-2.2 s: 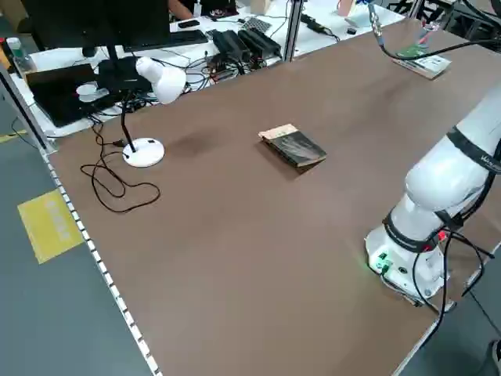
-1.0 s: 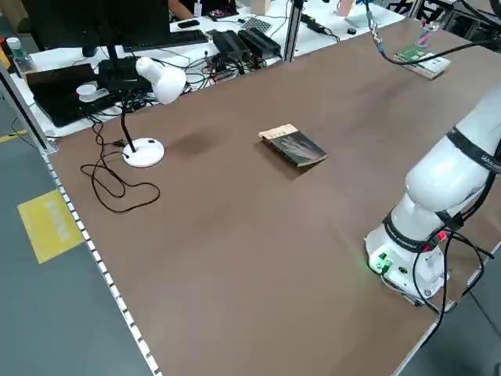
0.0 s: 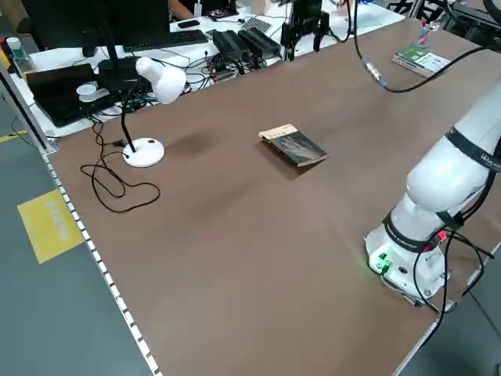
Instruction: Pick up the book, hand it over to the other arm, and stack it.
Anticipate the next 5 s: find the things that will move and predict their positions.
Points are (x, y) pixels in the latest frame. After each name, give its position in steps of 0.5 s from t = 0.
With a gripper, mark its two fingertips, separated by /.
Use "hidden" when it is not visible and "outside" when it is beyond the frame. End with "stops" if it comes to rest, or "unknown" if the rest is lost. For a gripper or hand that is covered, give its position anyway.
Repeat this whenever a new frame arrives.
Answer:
left gripper: (291, 60)/(316, 51) (282, 80)/(308, 70) (273, 101)/(299, 89) (266, 119)/(292, 105) (264, 133)/(288, 118) (264, 141)/(287, 125) (265, 146)/(288, 129) (266, 151)/(289, 133) stops

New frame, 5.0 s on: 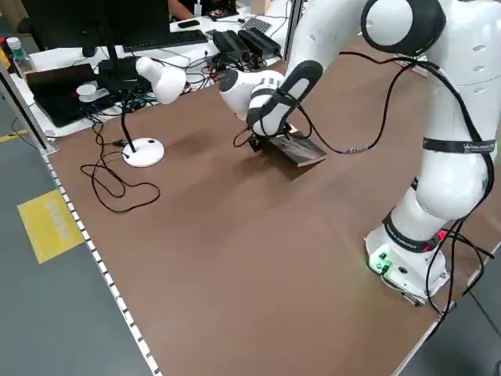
dark paperback book: (293, 146) (293, 146) (293, 146) (293, 146) (293, 146) (294, 146) (296, 146) (299, 146) (301, 146) (303, 145) (303, 142)
left gripper: (268, 150)/(290, 134) (269, 149)/(291, 133) (270, 148)/(292, 132) (272, 149)/(293, 132) (274, 150)/(294, 133) (277, 149)/(292, 135) (280, 146)/(287, 138) (282, 143)/(287, 137) (283, 140)/(288, 135) (285, 137)/(288, 133) (286, 133)/(290, 129)

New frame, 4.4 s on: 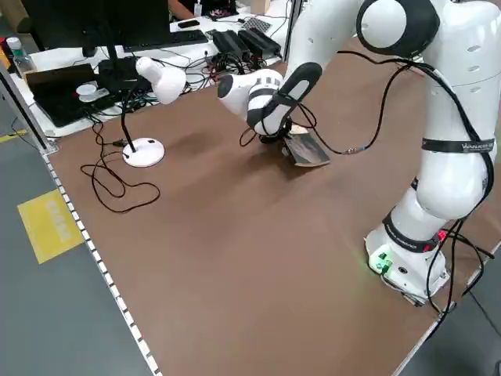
dark paperback book: (303, 146) (303, 142) (305, 134) (313, 108) (326, 79) (342, 48) (358, 17) hidden hidden hidden hidden
left gripper: (285, 138)/(288, 134) (286, 134)/(289, 130) (289, 126)/(292, 122) (297, 102)/(300, 98) (310, 74)/(313, 71) (327, 45)/(330, 41) (343, 15)/(347, 11) (369, 8)/(372, 4) (382, 11)/(386, 7) (393, 16)/(396, 12) (403, 20)/(406, 16)

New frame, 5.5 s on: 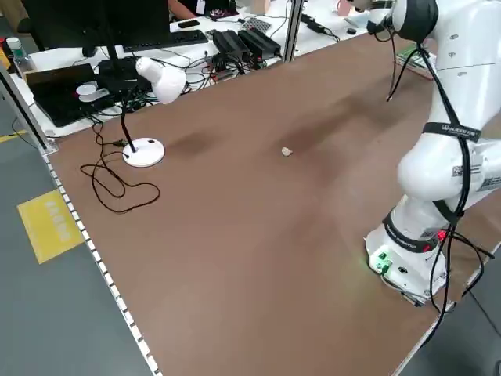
left gripper: (415, 27)/(418, 23) (418, 29)/(422, 25) (422, 31)/(425, 27) (424, 33)/(427, 29) (426, 34)/(429, 30) stops

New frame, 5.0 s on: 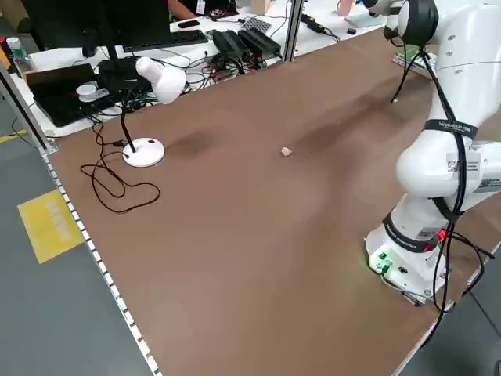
left gripper: (427, 35)/(431, 31) (425, 40)/(434, 26) (425, 39)/(434, 25) (425, 39)/(434, 24) (422, 36)/(432, 21) (409, 24)/(422, 12) (396, 12)/(412, 3) outside outside outside outside

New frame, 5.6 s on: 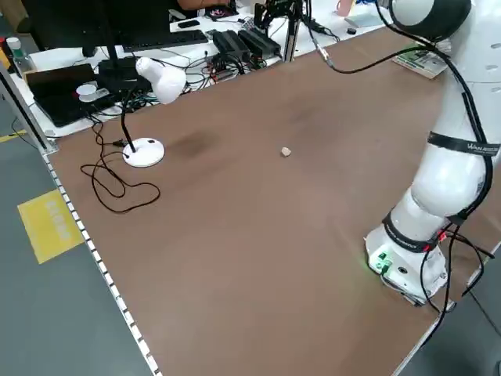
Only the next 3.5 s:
dark paperback book: (438, 41) (435, 45) (434, 47) (433, 48) (431, 49) (429, 50) (427, 51) (424, 52)
left gripper: (265, 33)/(296, 26) (268, 35)/(300, 27) (273, 32)/(303, 25) (278, 29)/(307, 22) (282, 28)/(310, 22) (284, 30)/(312, 22) (286, 31)/(314, 23) (289, 32)/(316, 25)

